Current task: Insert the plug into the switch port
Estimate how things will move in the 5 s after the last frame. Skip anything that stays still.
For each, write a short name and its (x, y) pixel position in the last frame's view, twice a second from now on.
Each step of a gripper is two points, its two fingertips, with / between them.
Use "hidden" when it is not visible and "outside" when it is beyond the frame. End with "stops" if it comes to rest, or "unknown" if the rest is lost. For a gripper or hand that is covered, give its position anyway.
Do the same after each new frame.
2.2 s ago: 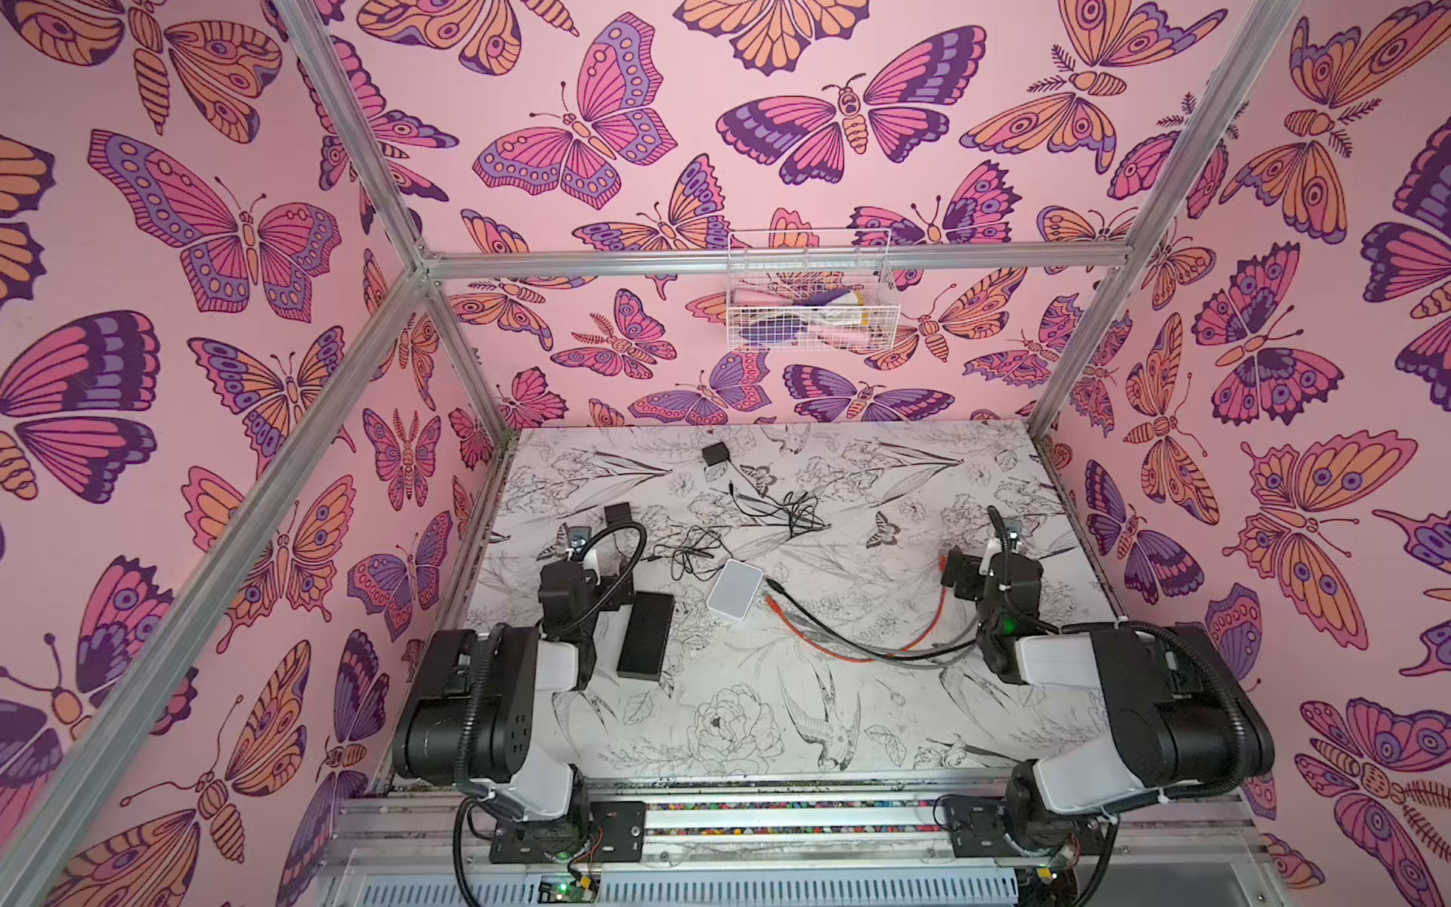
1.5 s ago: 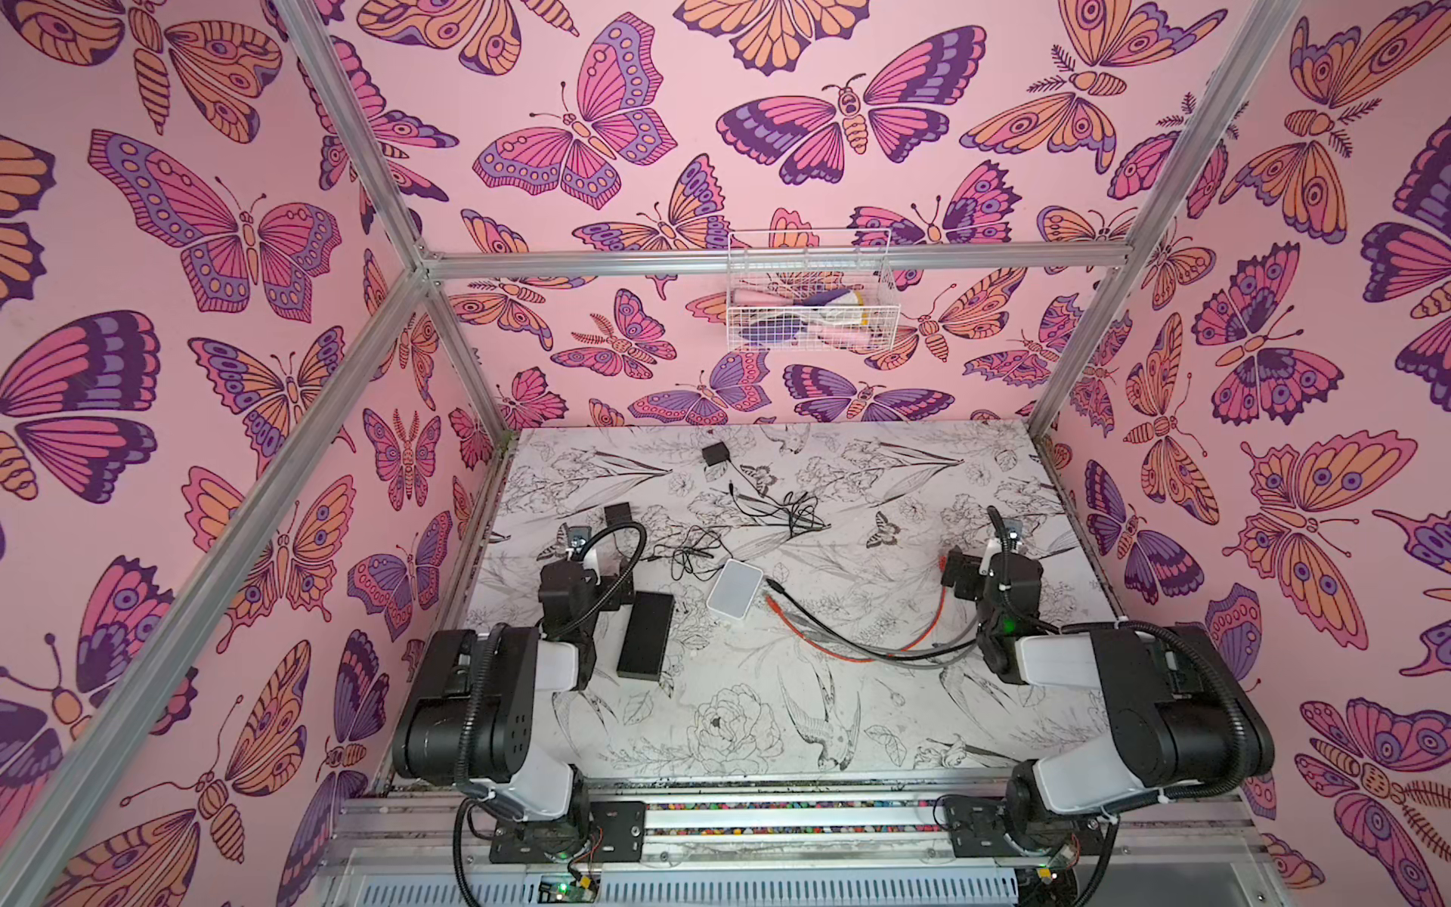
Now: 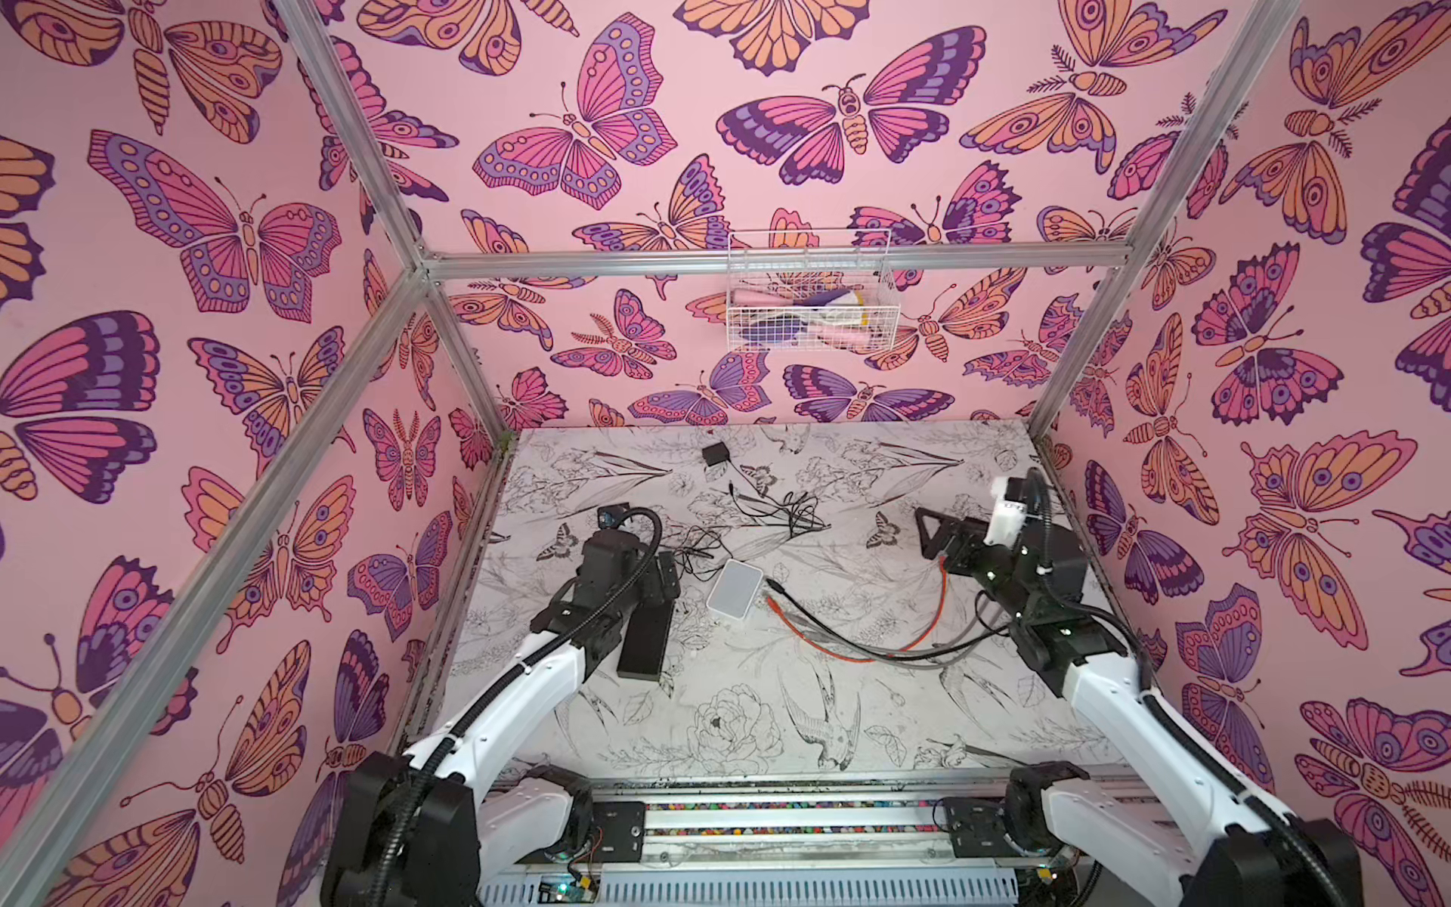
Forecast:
black network switch: (646, 635) (646, 635) (652, 636) (652, 632) (633, 620) (614, 608) (601, 619) (595, 628) stops
left gripper: (632, 585)/(676, 583) (638, 624)/(687, 620) (640, 639)/(694, 638) (636, 639)/(691, 638) (615, 632)/(666, 628) (594, 626)/(642, 619) (578, 637)/(630, 628) (572, 646)/(626, 637) stops
right gripper: (925, 556)/(916, 510) (879, 588)/(858, 548) (861, 589)/(837, 551) (824, 585)/(800, 549) (758, 584)/(737, 556) (692, 583)/(673, 562) (680, 583)/(657, 569) (689, 582)/(666, 570) (703, 592)/(682, 578) (709, 578)/(689, 566) (706, 570)/(686, 557)

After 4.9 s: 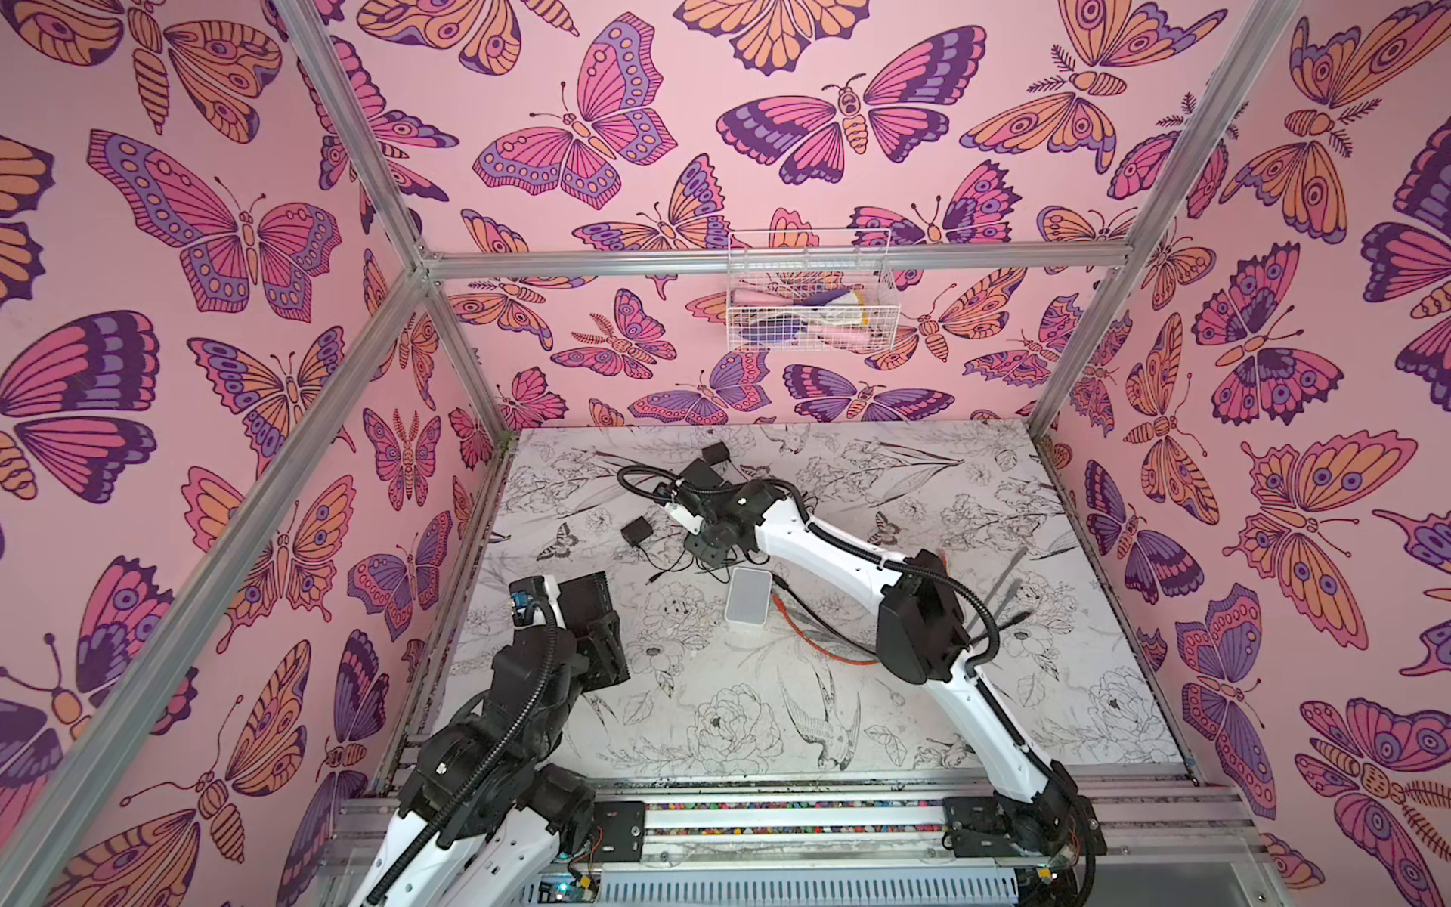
right gripper: (714, 567)/(694, 556) (675, 580)/(654, 565) (660, 596)/(642, 580) (670, 599)/(653, 584) (685, 594)/(668, 583) (693, 578)/(675, 573) (688, 591)/(666, 588) (683, 598)/(662, 595) (685, 602)/(665, 600) (685, 605)/(666, 603) (689, 612)/(676, 612)

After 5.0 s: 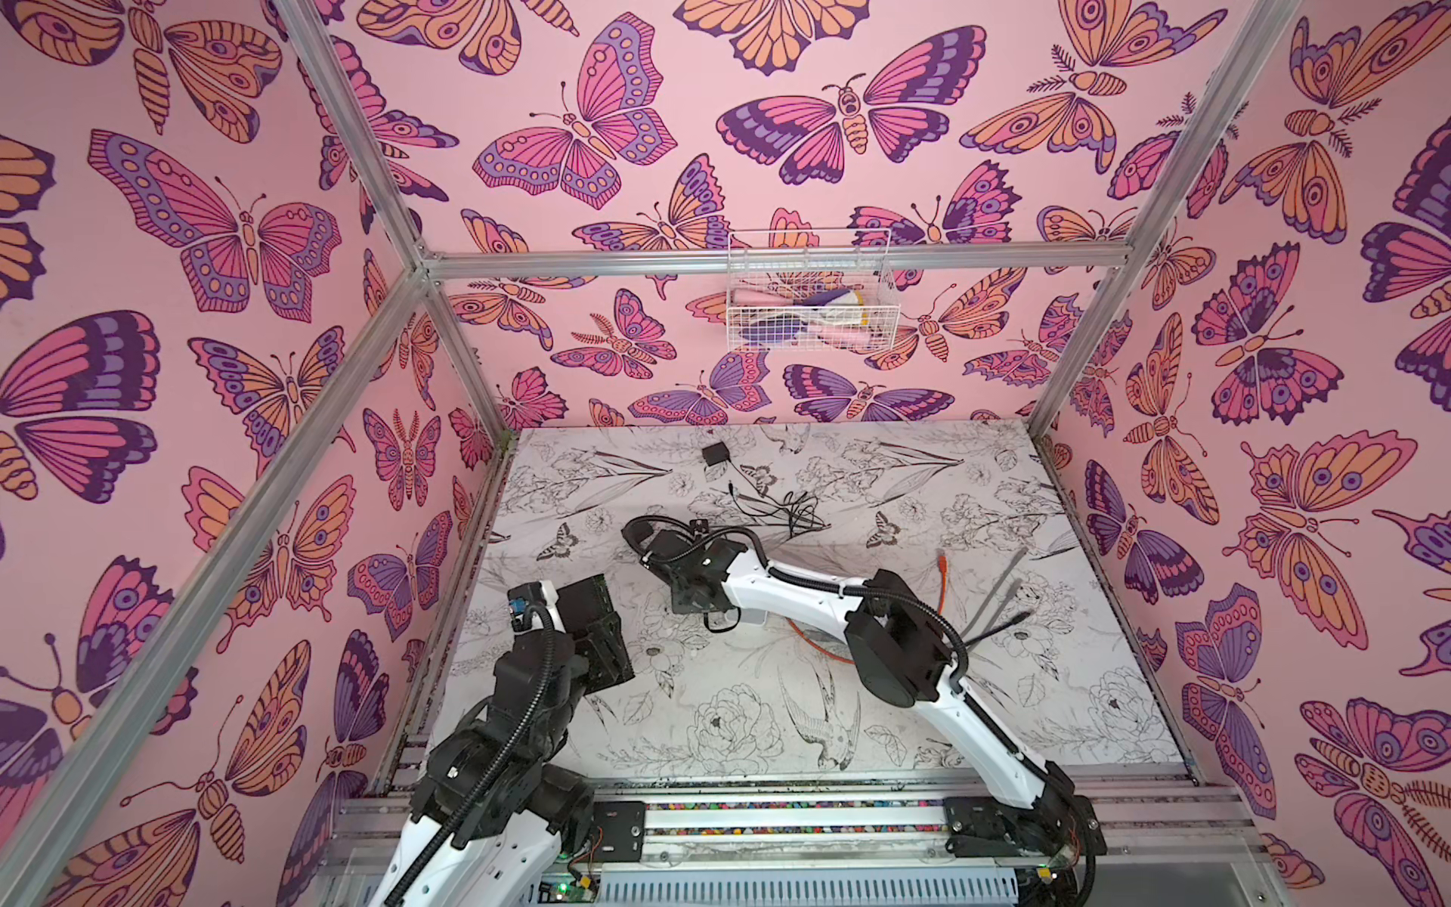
black network switch: (594, 633) (594, 633) (621, 633) (685, 656) (713, 678) (716, 679) (715, 675) (715, 672) stops
left gripper: (571, 649)/(626, 639) (571, 649)/(626, 639) (599, 646)/(651, 639) (660, 664)/(707, 671) (688, 683)/(734, 699) (692, 682)/(739, 700) (692, 677)/(739, 694) stops
right gripper: (689, 612)/(676, 612) (687, 614)/(678, 614) (721, 614)/(714, 612) (729, 561)/(725, 556) (734, 567)/(732, 563) (740, 590)/(738, 586) (736, 606)/(734, 601) (731, 614)/(729, 609) (725, 617)/(723, 611) stops

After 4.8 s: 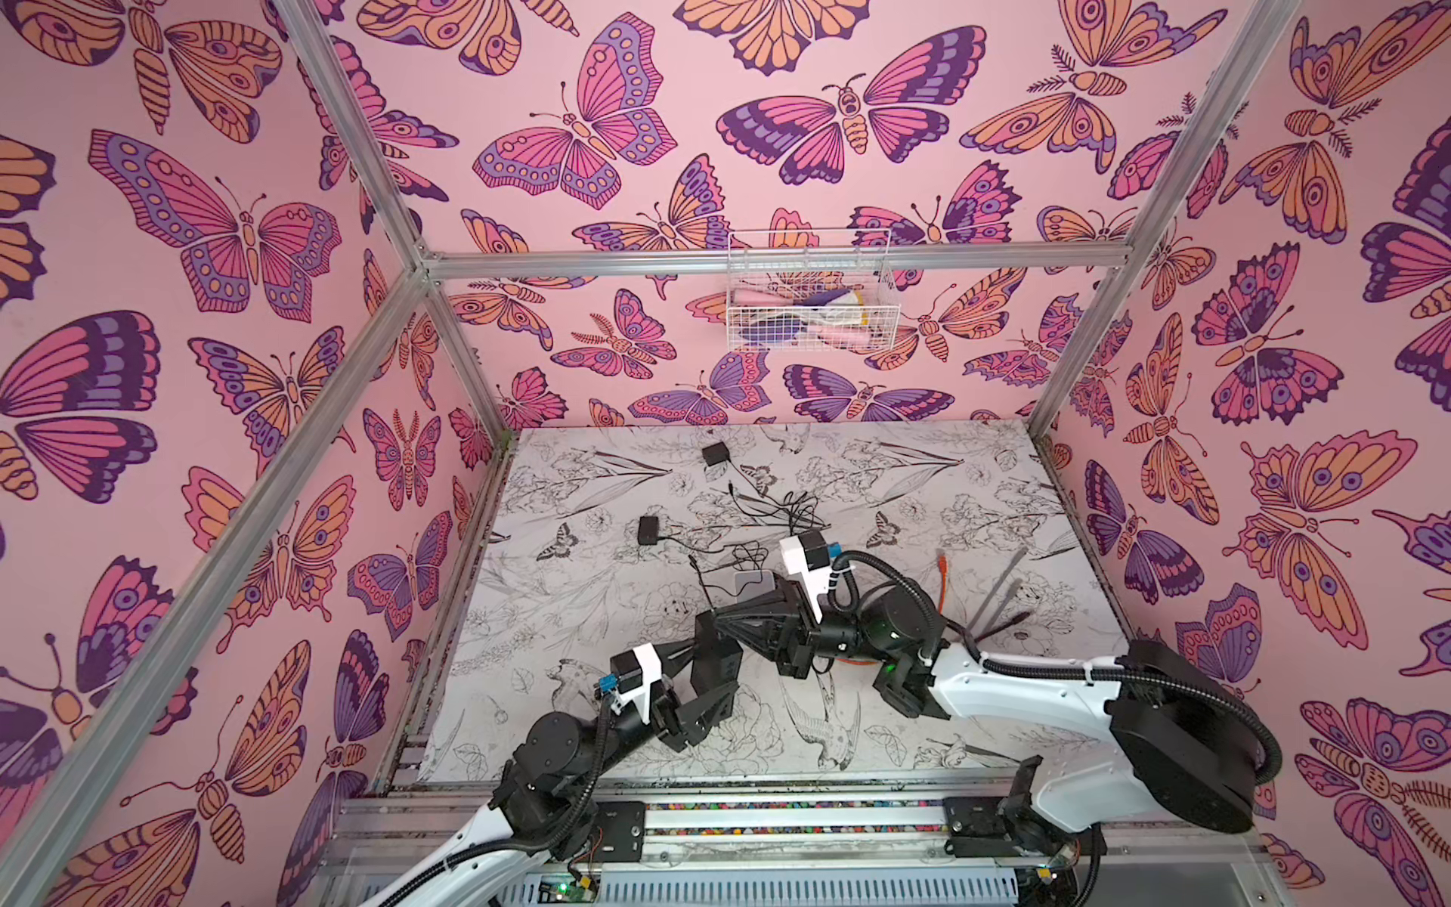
black network switch: (717, 664) (712, 660) (712, 660) (712, 662) (707, 662) (701, 660) (665, 645) (637, 645) (625, 651) stops
left gripper: (692, 669)/(737, 687) (689, 664)/(734, 683) (689, 664)/(734, 683) (687, 667)/(732, 683) (685, 667)/(730, 683) (678, 664)/(721, 678) (642, 655)/(689, 662) (614, 656)/(663, 658) (603, 663)/(652, 663) stops

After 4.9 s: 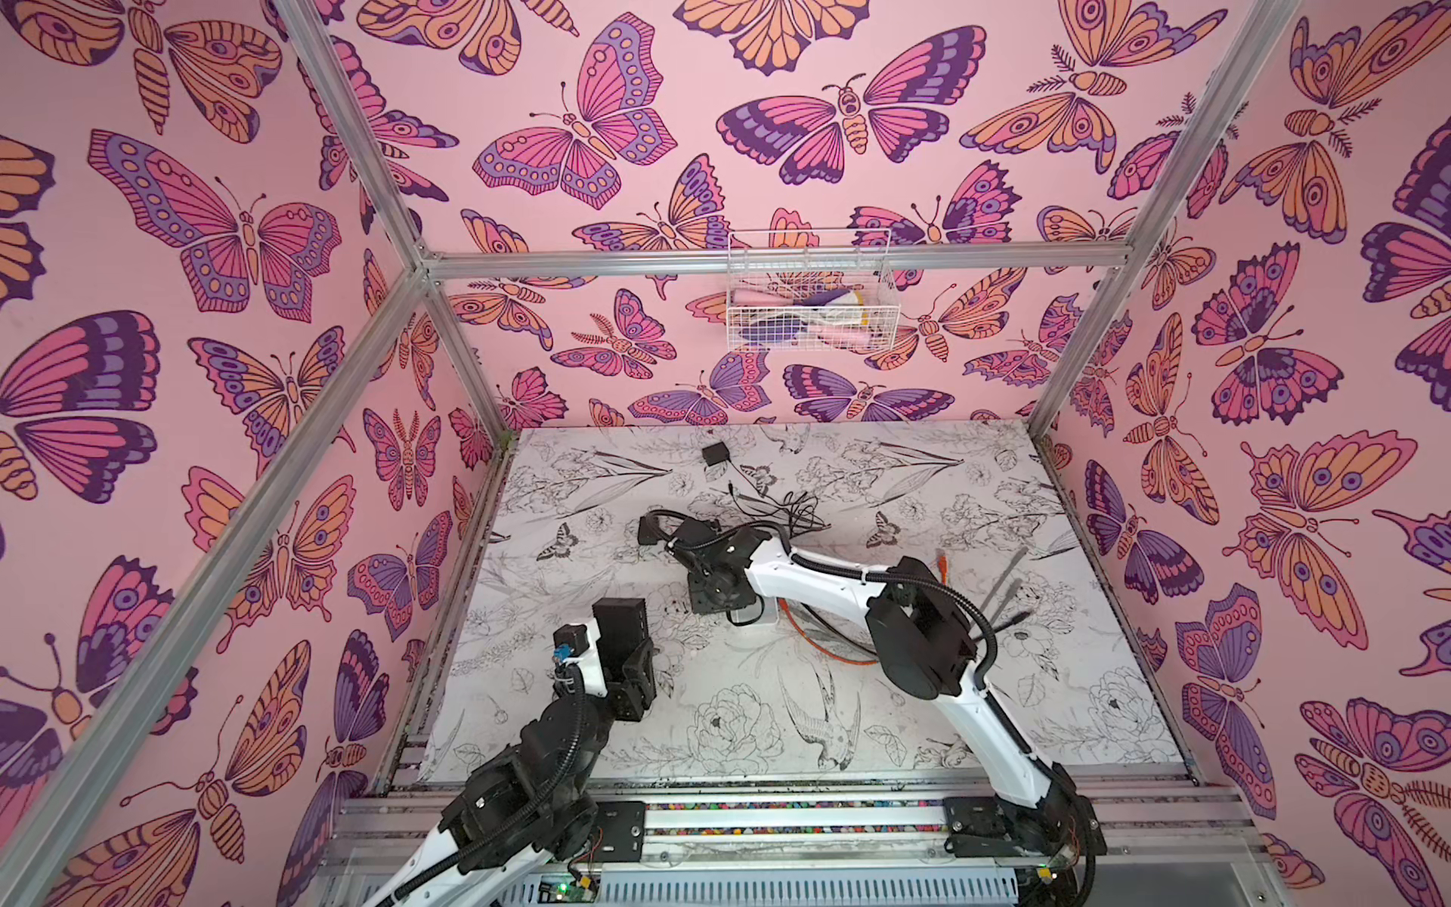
black network switch: (623, 653) (623, 653) (665, 663) (708, 673) stops
left gripper: (601, 664)/(651, 664) (601, 664)/(651, 664) (643, 670)/(690, 678) (685, 676)/(730, 692) stops
right gripper: (701, 612)/(694, 610) (704, 616)/(697, 614) (721, 574)/(716, 569) (738, 538)/(735, 531) (731, 573)/(729, 568) (725, 609)/(722, 604) (718, 629)/(716, 624) stops

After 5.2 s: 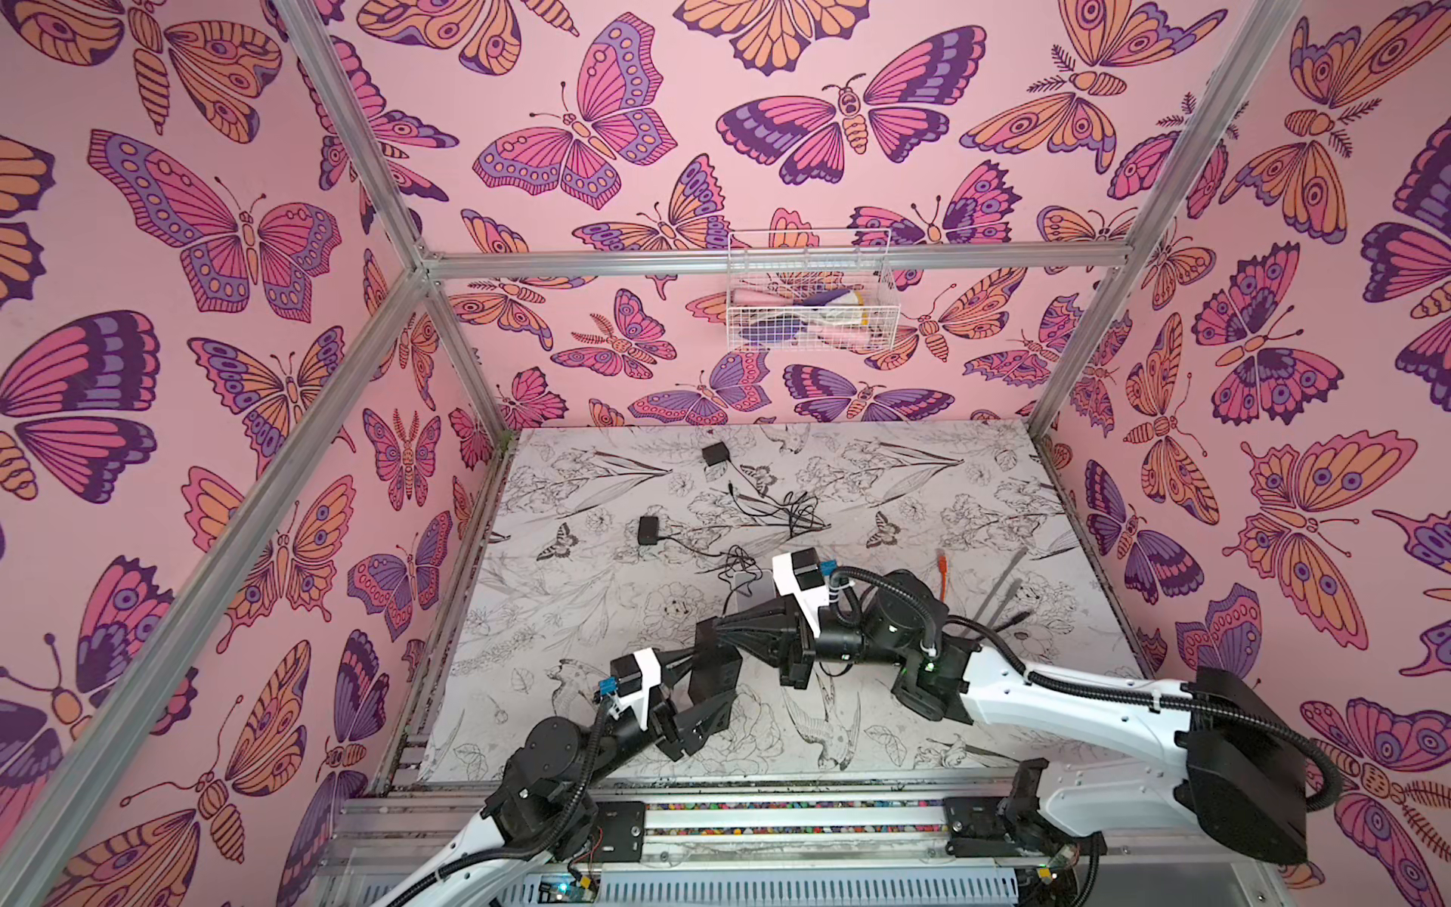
black network switch: (714, 673) (714, 671) (710, 667) (701, 660) (682, 648) (675, 671) stops
black ethernet cable: (889, 642) (889, 642) (889, 642) (889, 642) (889, 642) (889, 642) (889, 642) (889, 642) (893, 639) (906, 630) (916, 624)
left gripper: (689, 678)/(734, 694) (689, 676)/(734, 692) (687, 671)/(732, 687) (678, 663)/(723, 678) (659, 648)/(704, 661) (653, 669)/(696, 674) (651, 673)/(696, 678) (651, 671)/(702, 678) (646, 656)/(698, 665) (672, 620)/(712, 633) (705, 592)/(739, 608)
right gripper: (712, 630)/(710, 624) (710, 630)/(707, 624) (705, 628)/(703, 621) (711, 642)/(711, 624) (728, 669)/(730, 631) (791, 671)/(757, 642) (813, 640)/(789, 611) (804, 609)/(783, 586) (801, 601)/(791, 589) (822, 592)/(814, 583) (841, 587)/(834, 580)

